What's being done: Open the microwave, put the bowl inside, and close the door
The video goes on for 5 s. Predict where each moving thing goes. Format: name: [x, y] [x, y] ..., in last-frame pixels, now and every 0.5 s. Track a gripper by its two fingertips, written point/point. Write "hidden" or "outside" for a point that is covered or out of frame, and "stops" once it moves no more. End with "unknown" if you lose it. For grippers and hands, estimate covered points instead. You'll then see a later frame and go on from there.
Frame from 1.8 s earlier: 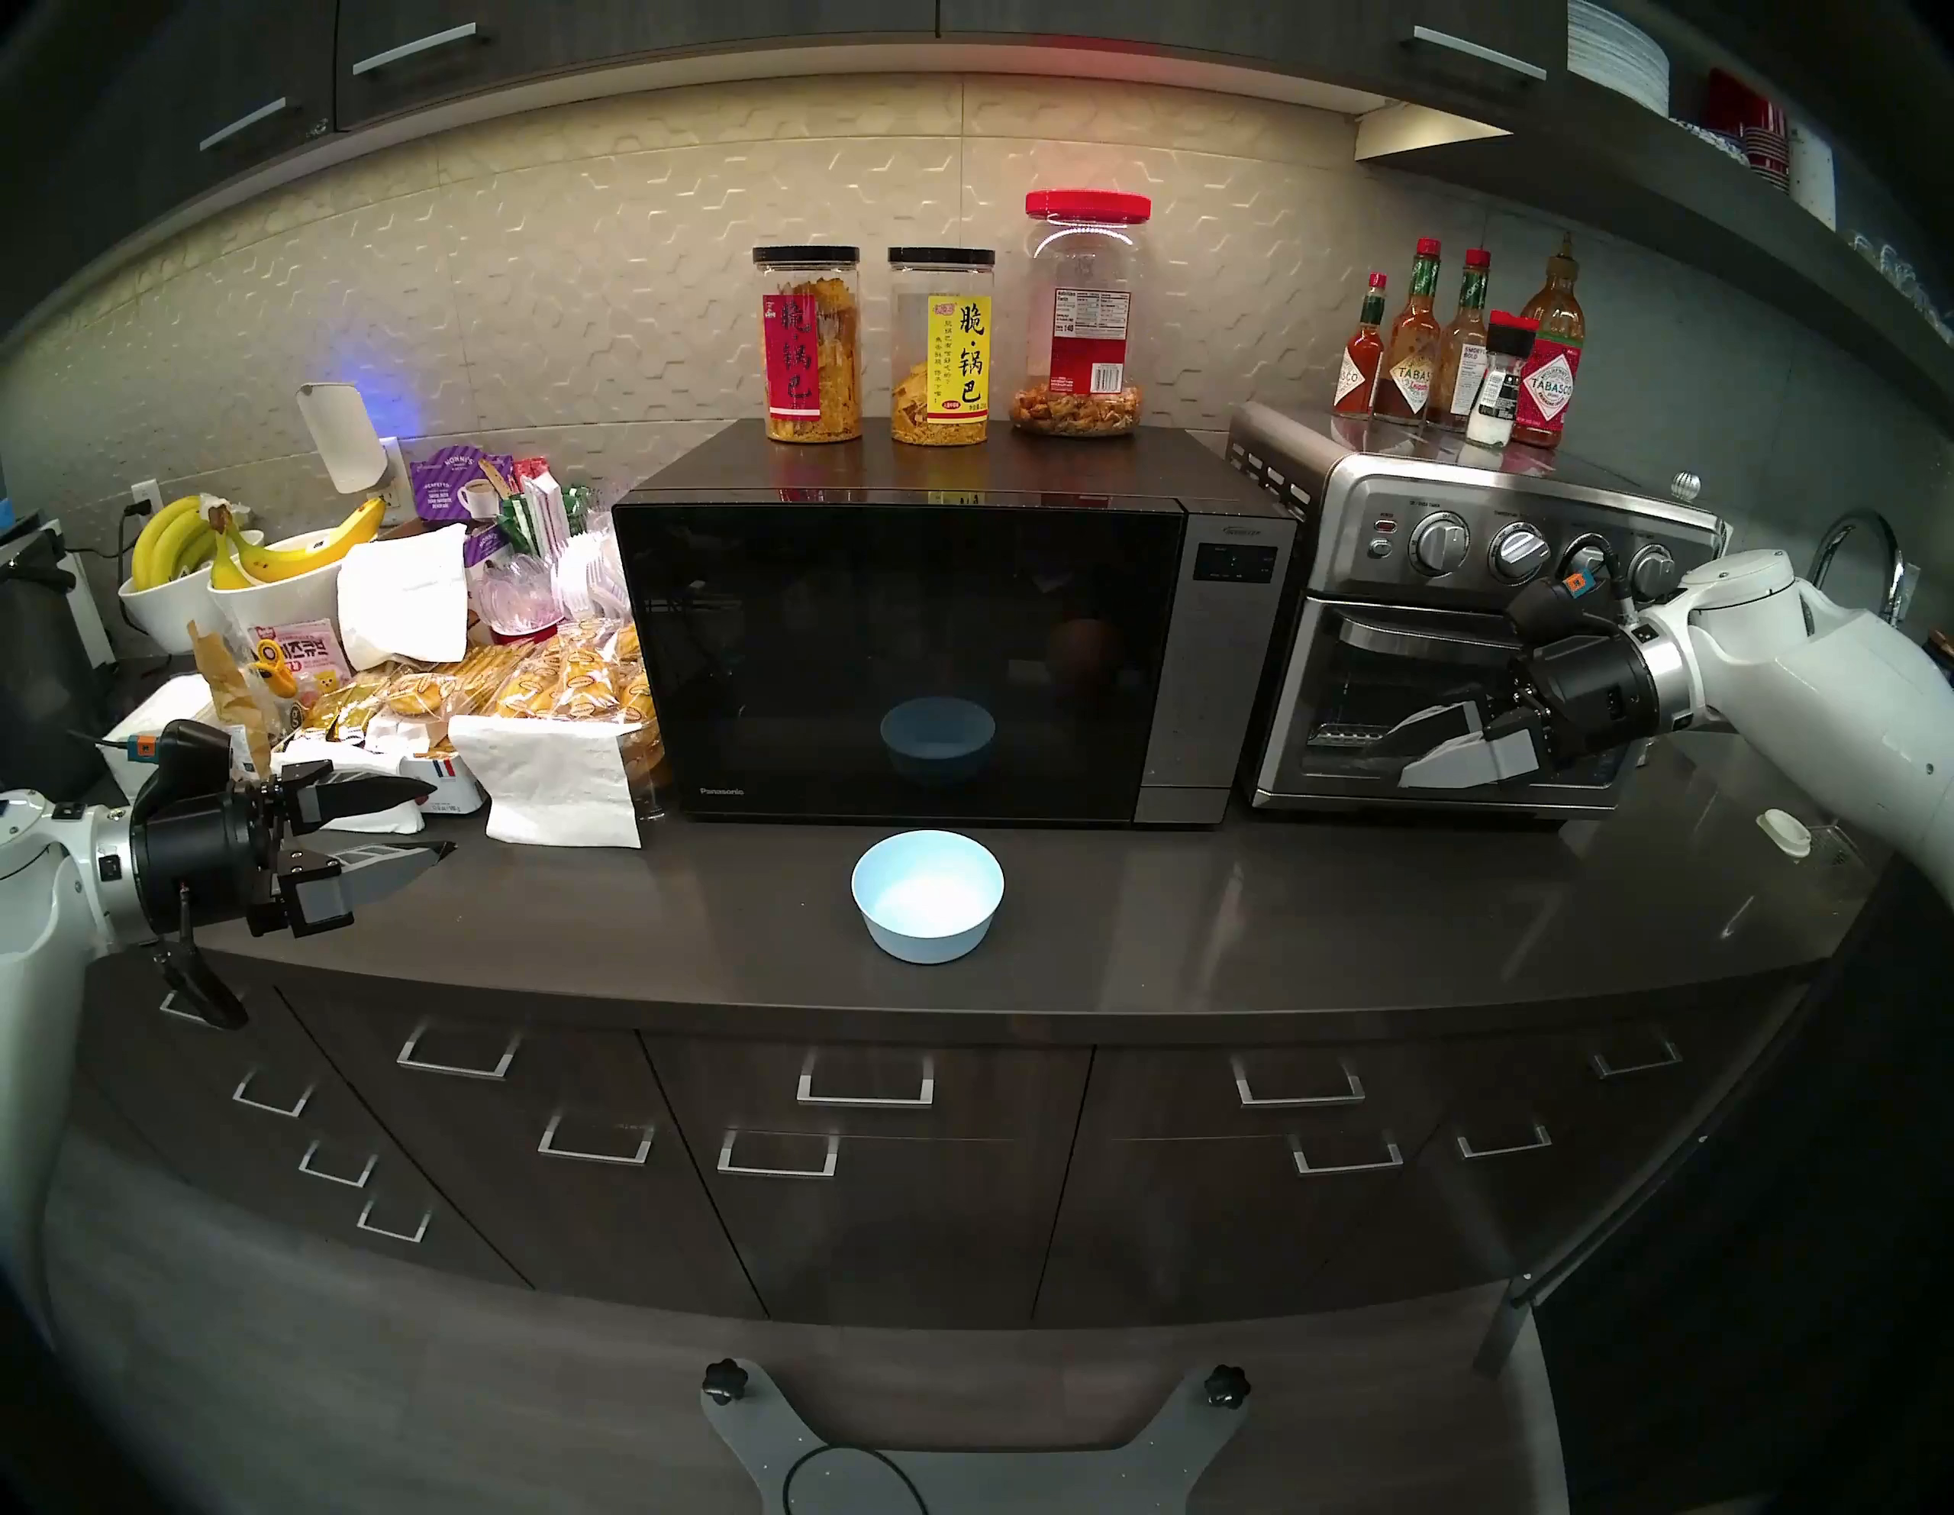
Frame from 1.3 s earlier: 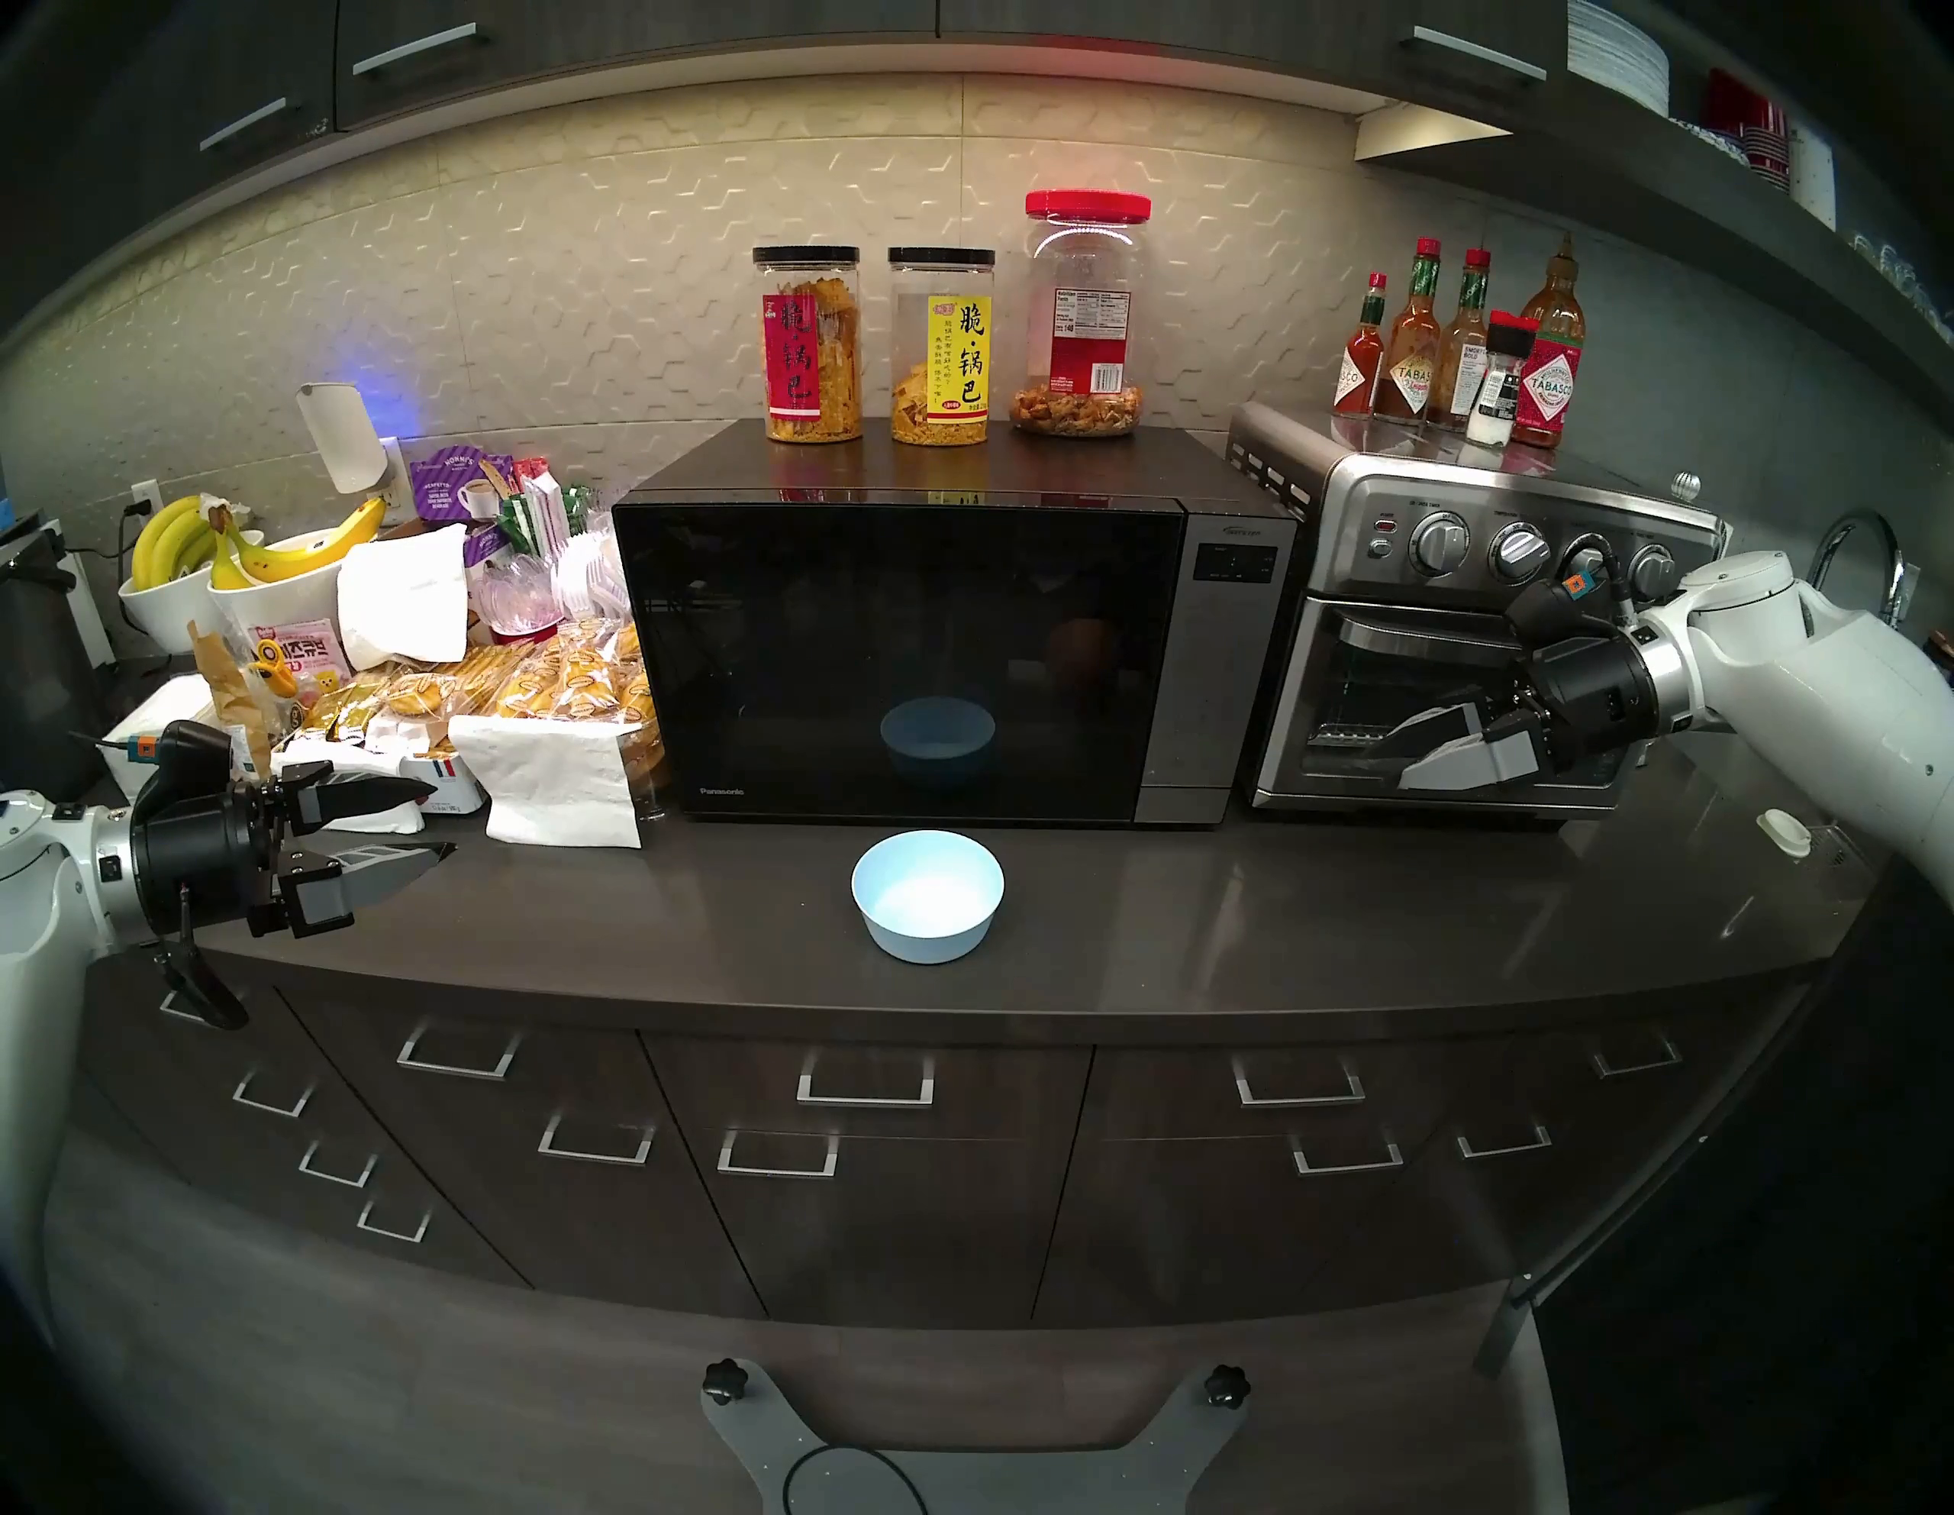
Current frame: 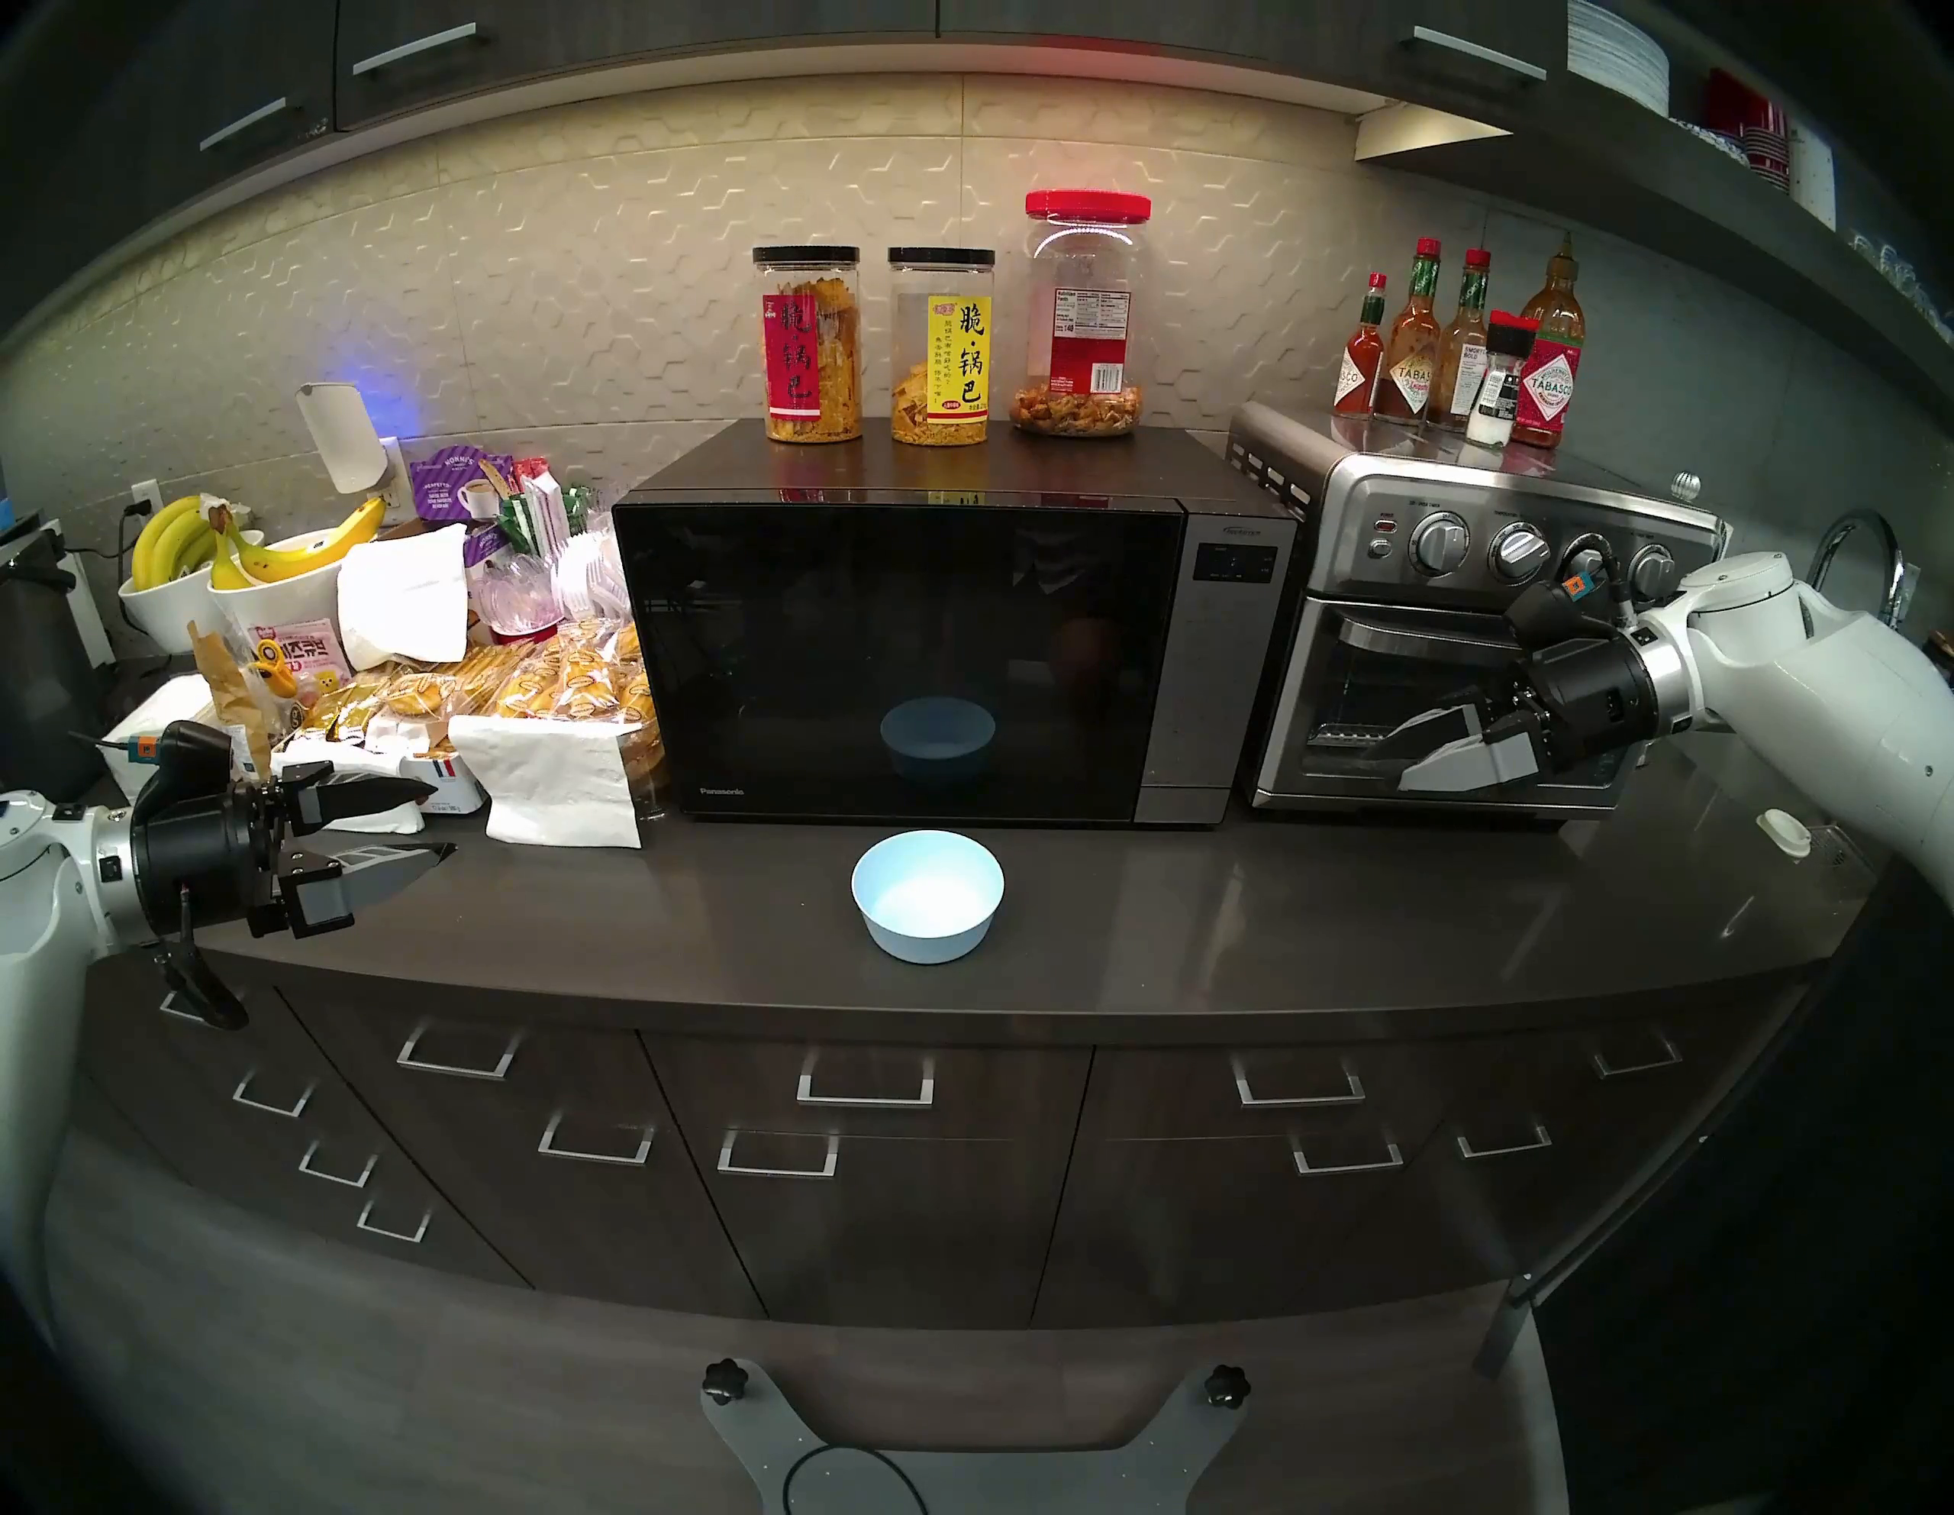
robot's left gripper: [428, 792]/[446, 847] [428, 793]/[446, 847] [434, 791]/[450, 840] [493, 792]/[516, 835] [543, 778]/[570, 816] [600, 773]/[628, 811] [666, 780]/[696, 817] [722, 785]/[758, 818] [770, 800]/[813, 829] [803, 806]/[851, 833] [828, 807]/[877, 832]

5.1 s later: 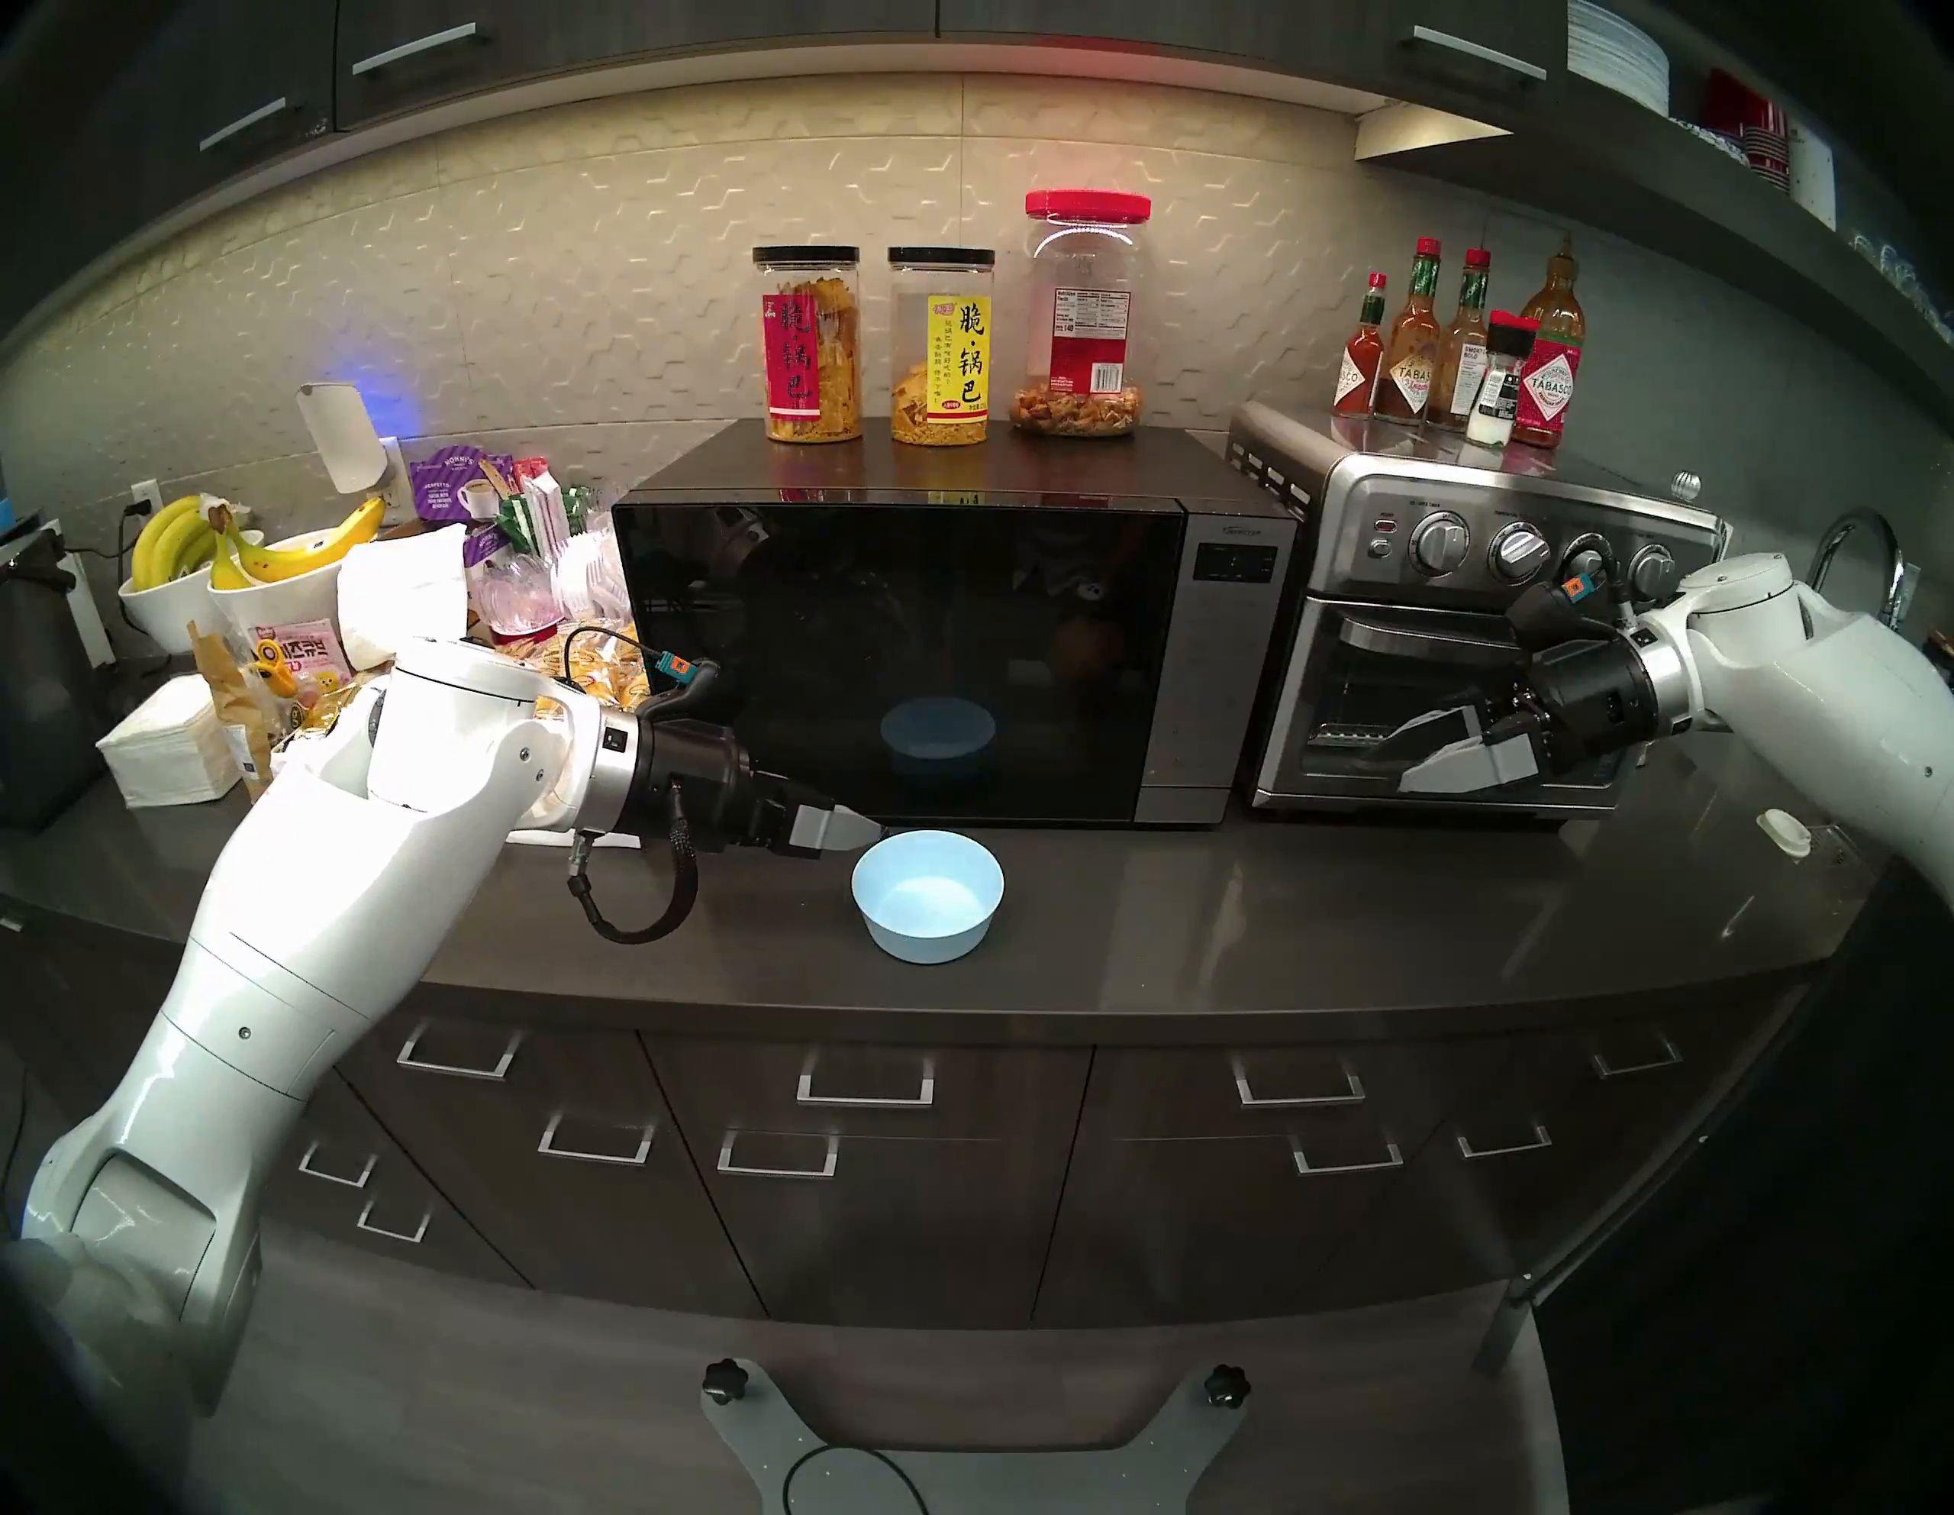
robot's left gripper: [835, 808]/[884, 832] [859, 814]/[908, 838] [875, 830]/[926, 857] [865, 826]/[915, 854] [855, 837]/[906, 865] [851, 851]/[901, 877] [859, 865]/[908, 891] [862, 876]/[912, 903] [864, 876]/[913, 903] stops

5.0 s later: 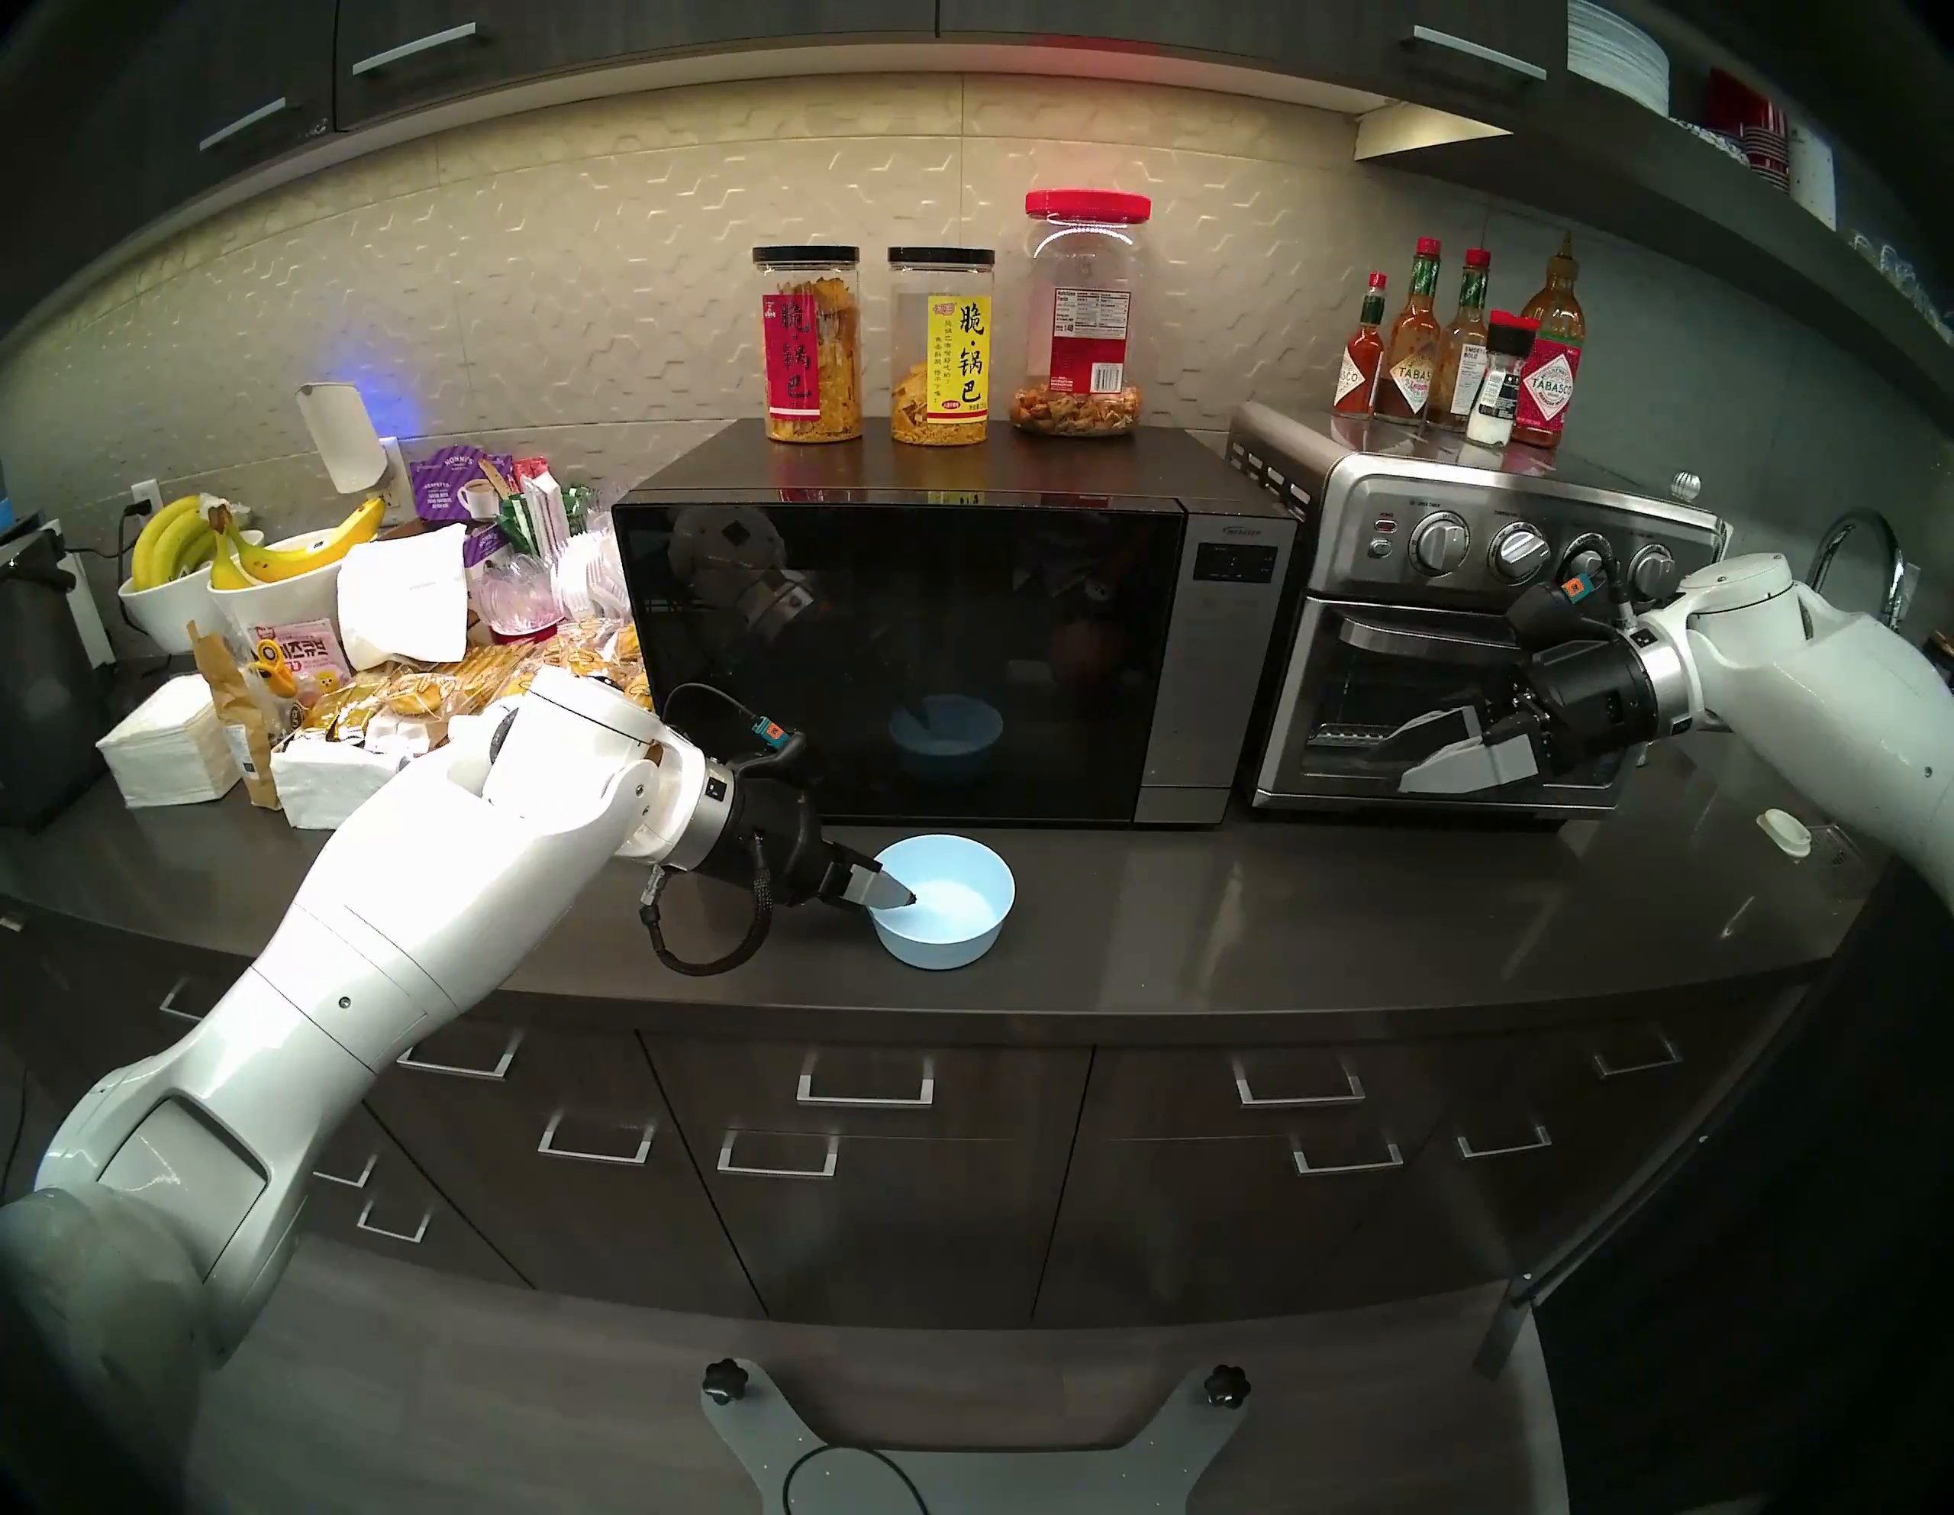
light blue bowl: [940, 901] [922, 926] [901, 913] [860, 904] [820, 894] [773, 889] [725, 885] [679, 887] [635, 899] [592, 911] [571, 916]
robot's left gripper: [878, 881]/[913, 900] [894, 887]/[898, 890] [873, 870]/[876, 871] [836, 862]/[839, 864] [794, 857]/[796, 859] [745, 848]/[748, 849] [699, 848]/[701, 849] [646, 855]/[648, 855] [597, 872]/[599, 872] [556, 884]/[558, 884] [539, 883]/[545, 884]

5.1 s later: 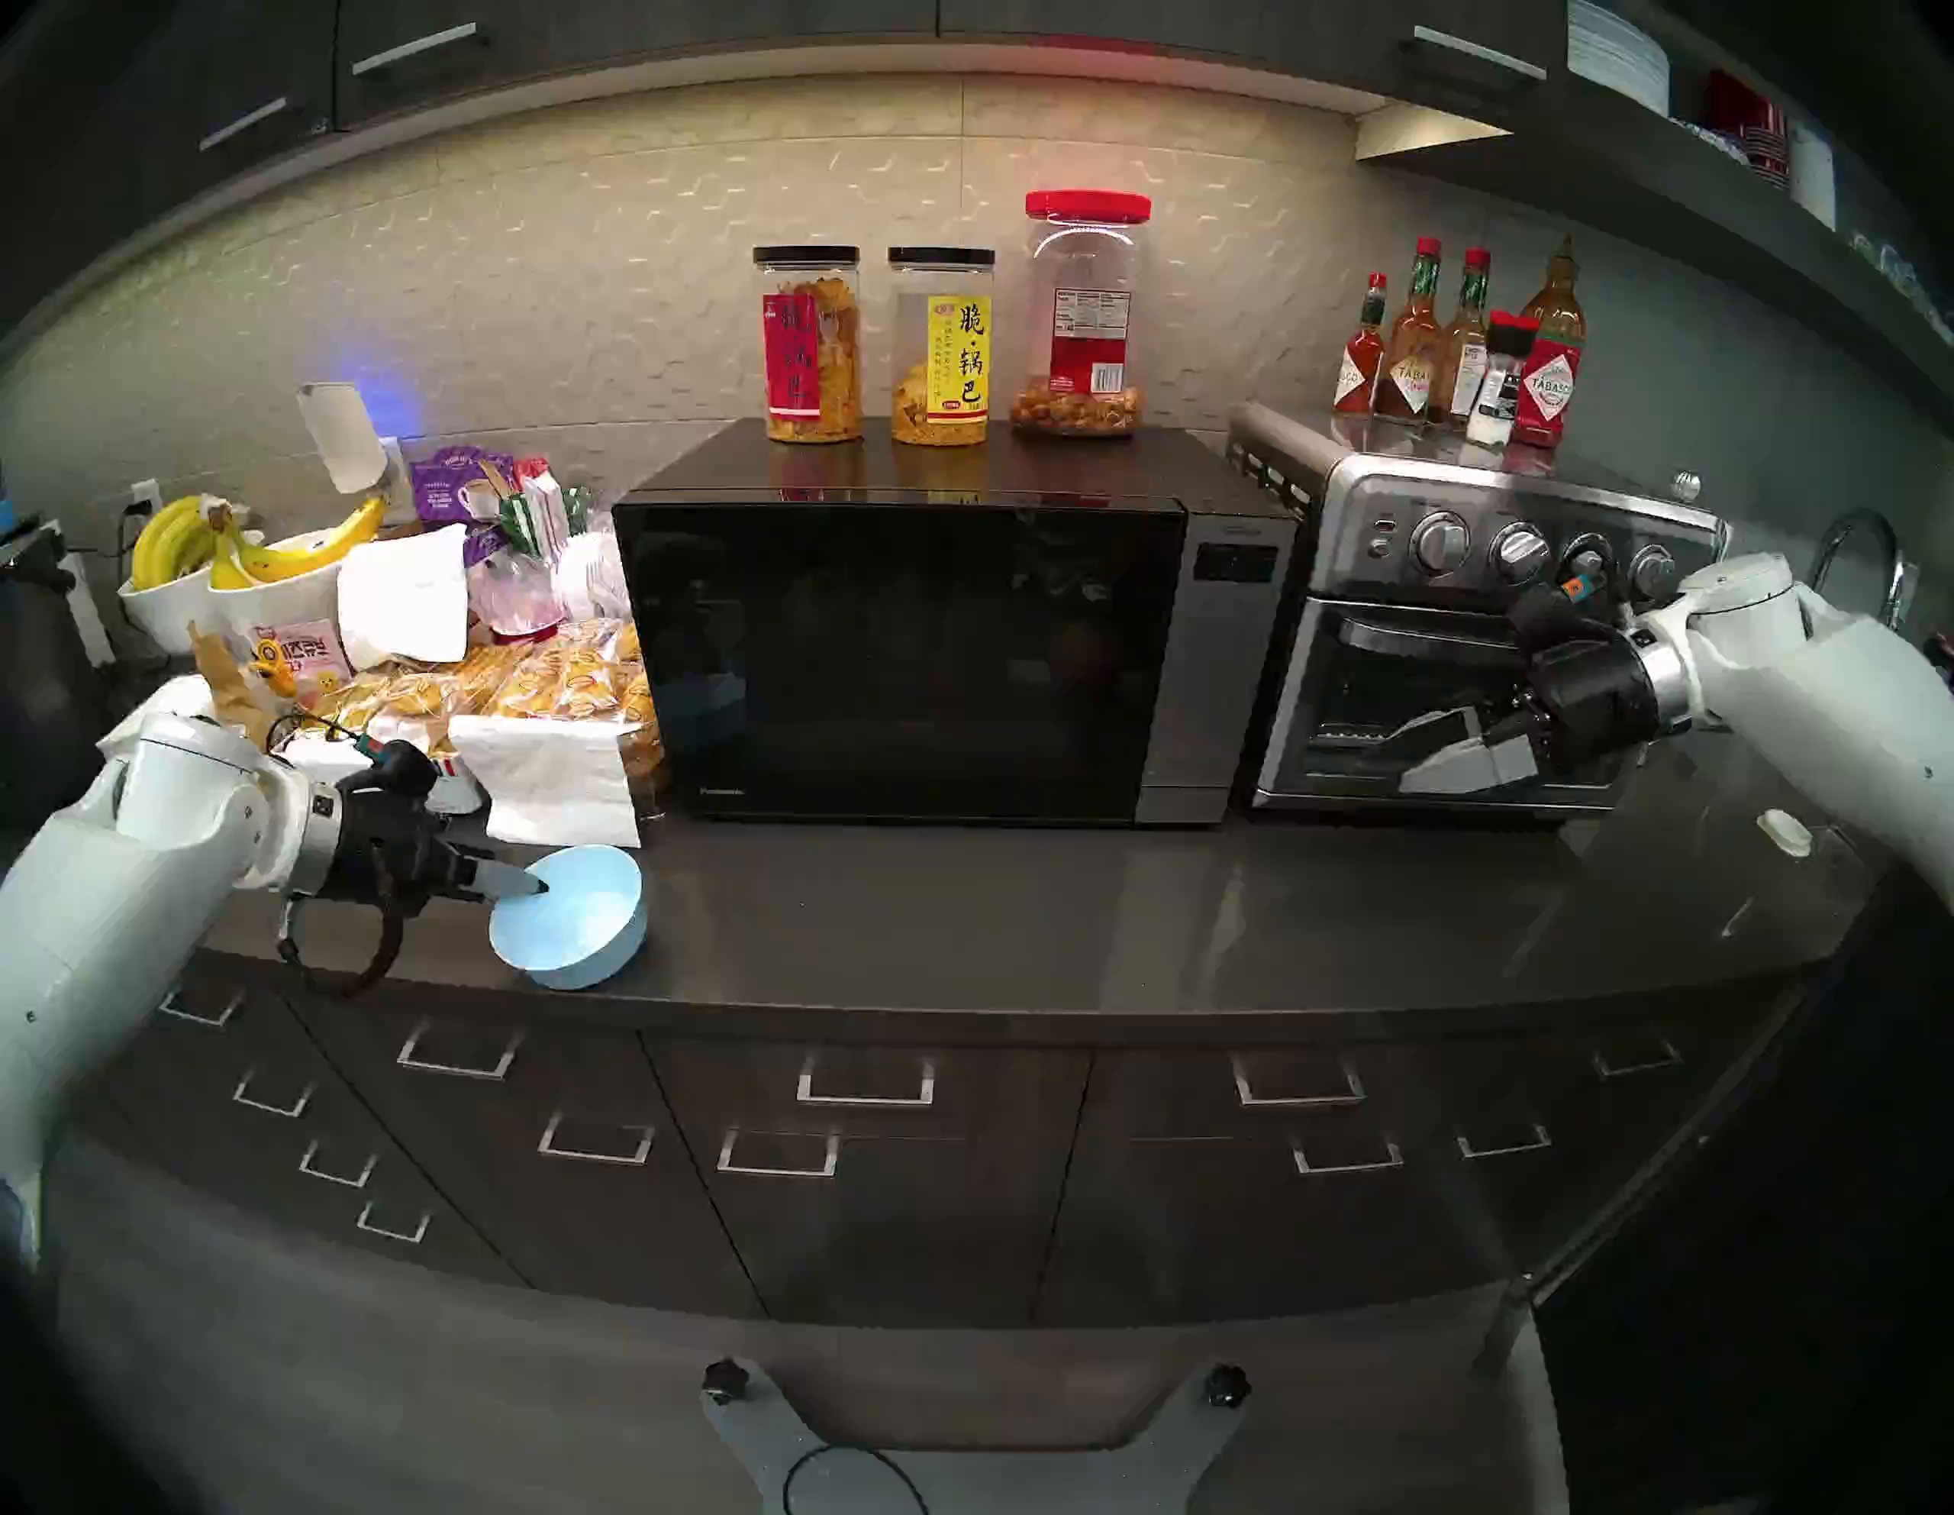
robot's left gripper: [536, 888]/[541, 888] [514, 886]/[534, 888] [507, 871]/[555, 876] [503, 843]/[552, 853] [486, 793]/[532, 817] [463, 775]/[505, 804] [460, 808]/[500, 841] stops
robot's right gripper: [1374, 764]/[1392, 791] [1374, 764]/[1392, 791] [1374, 764]/[1392, 791] [1374, 764]/[1392, 791] [1374, 764]/[1392, 791] [1374, 764]/[1392, 791] [1374, 764]/[1392, 791] [1374, 764]/[1392, 791] [1374, 764]/[1392, 791] [1367, 767]/[1385, 794] [1329, 771]/[1342, 803]

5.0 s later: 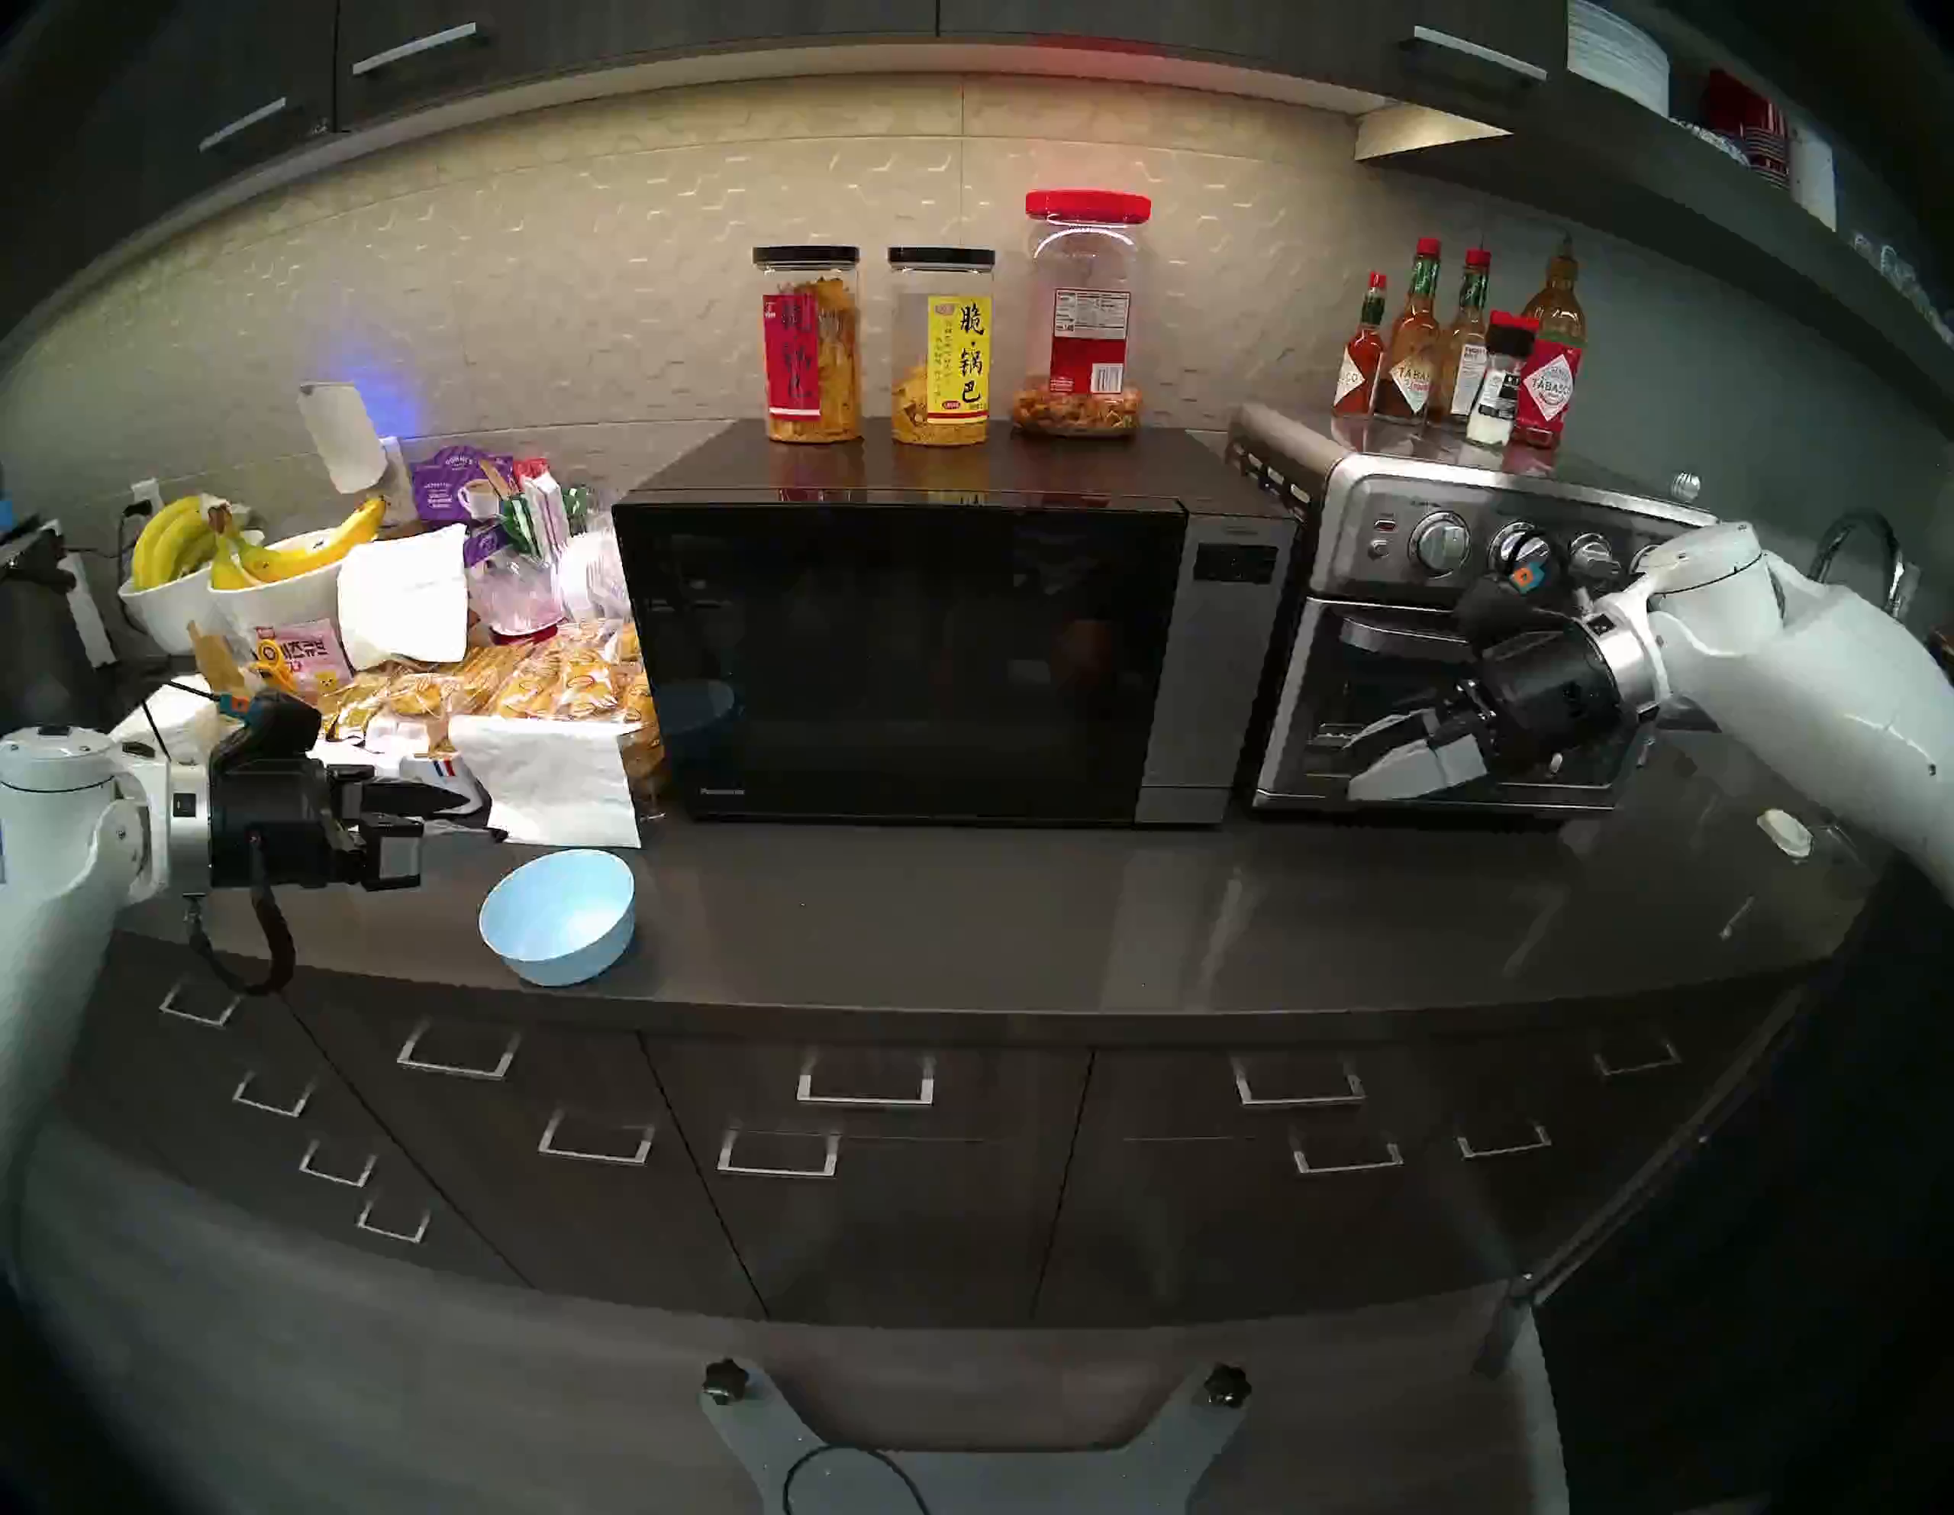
robot's right gripper: [1329, 771]/[1342, 803] [1296, 776]/[1293, 788] [1235, 796]/[1234, 797] [1219, 790]/[1218, 791] [1218, 800]/[1216, 801] [1209, 813]/[1207, 814] stops

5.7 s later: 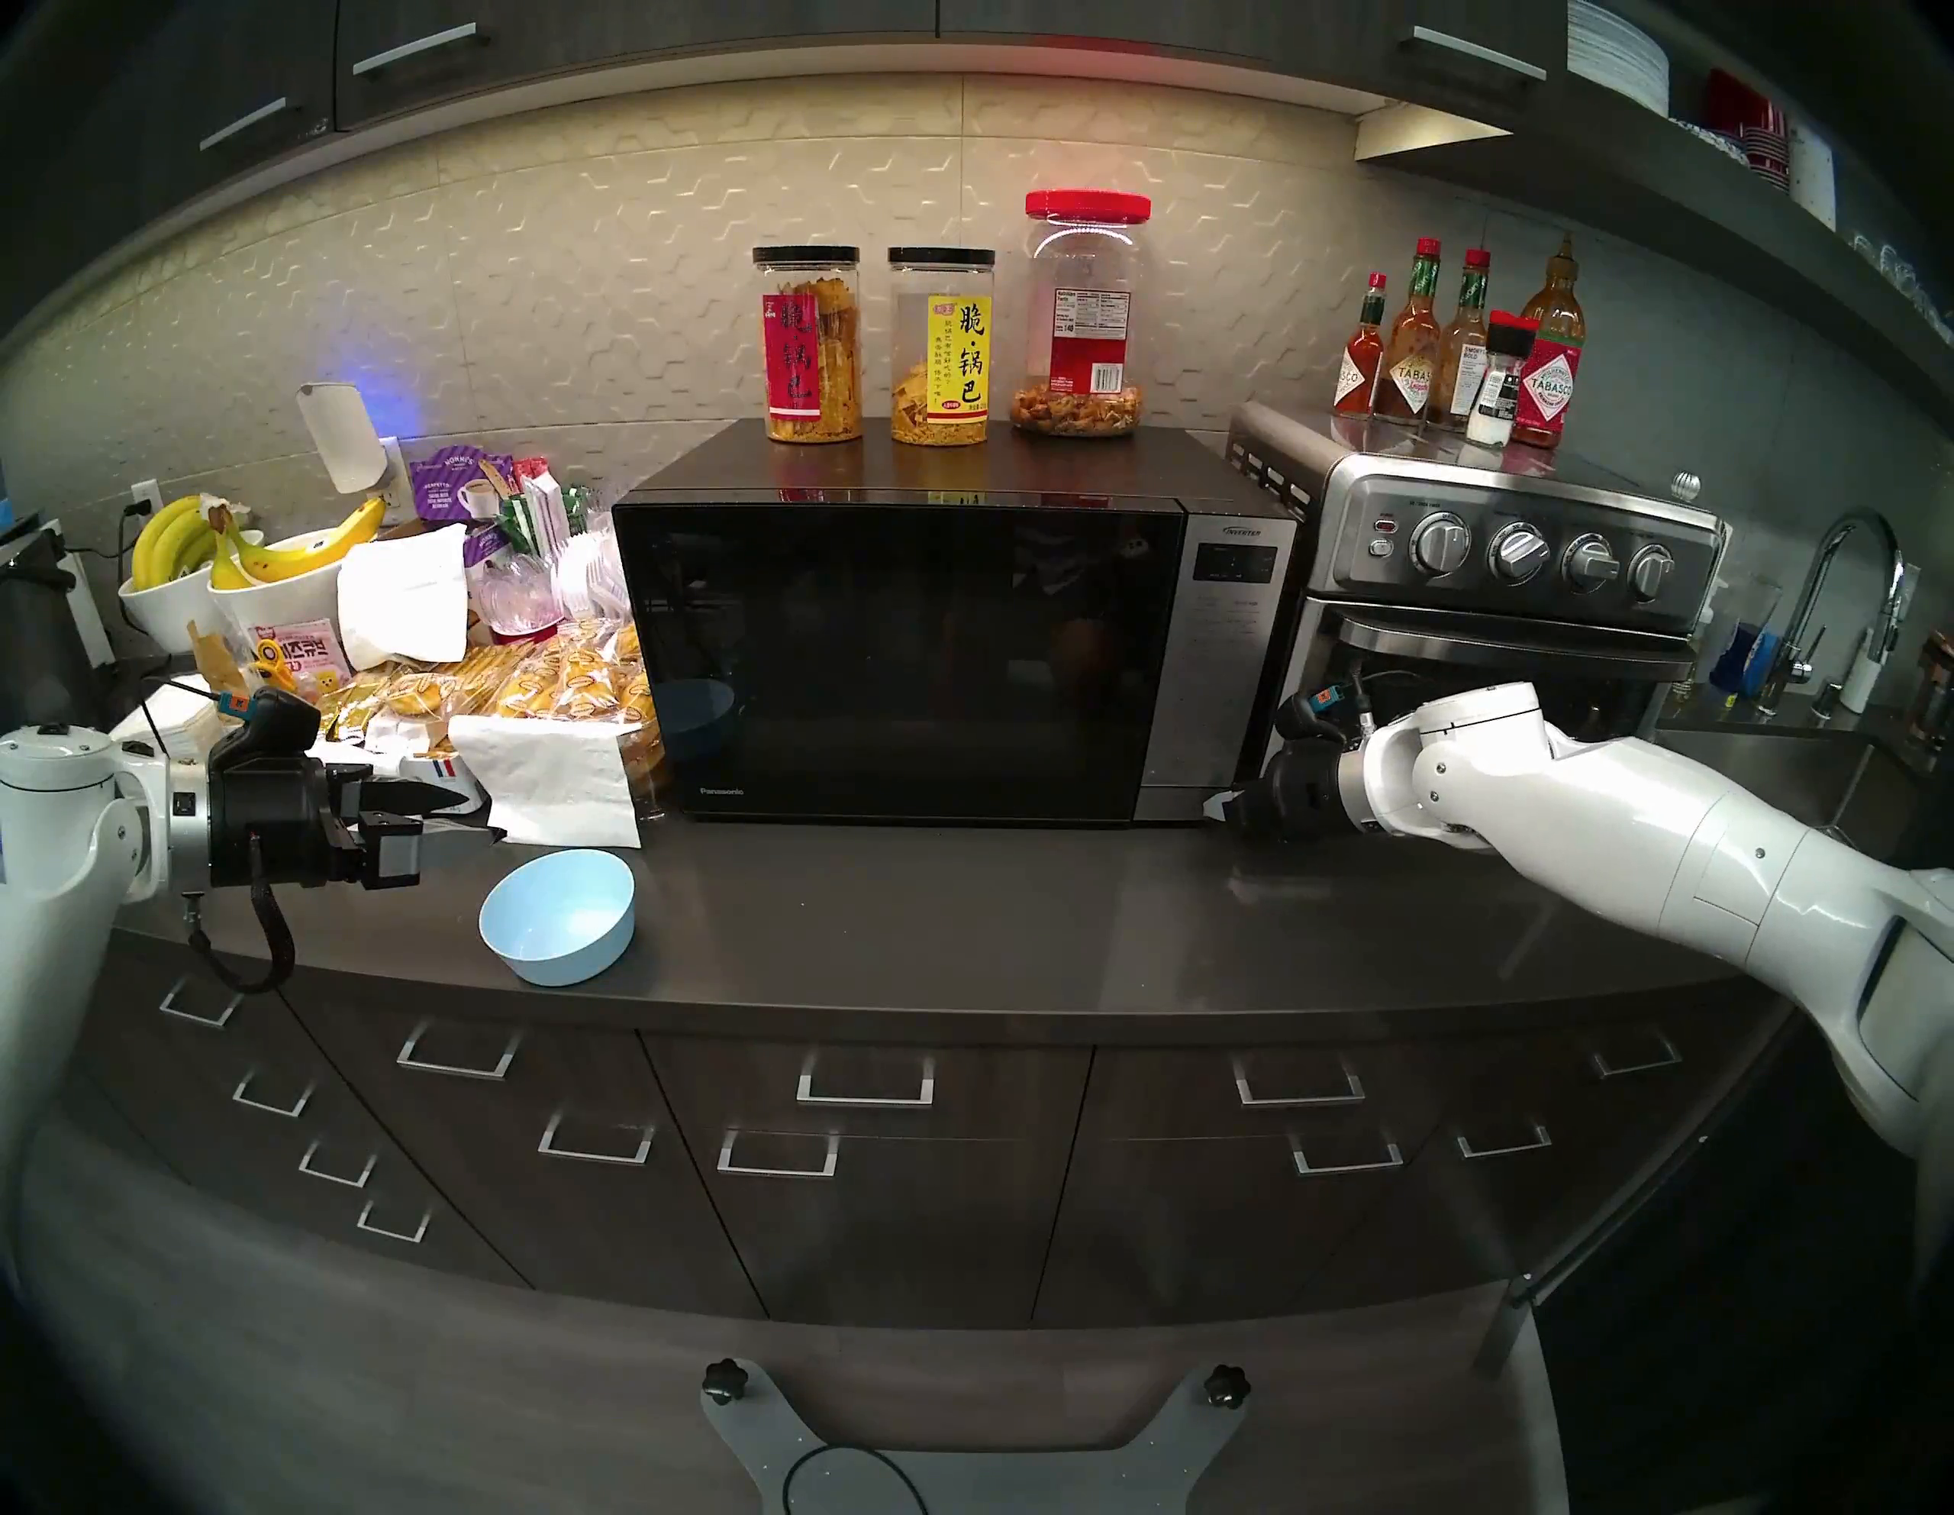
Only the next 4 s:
black microwave door: [901, 660] [901, 660] [902, 666] [904, 679] [902, 711] [895, 733] stops
robot's right gripper: [1207, 812]/[1205, 813] [1197, 812]/[1195, 813] [1192, 813]/[1189, 814] [1187, 808]/[1184, 809] [1180, 812]/[1178, 812] [1191, 790]/[1189, 790] [1203, 788]/[1201, 789] [1175, 790]/[1173, 791] [1137, 800]/[1135, 801]

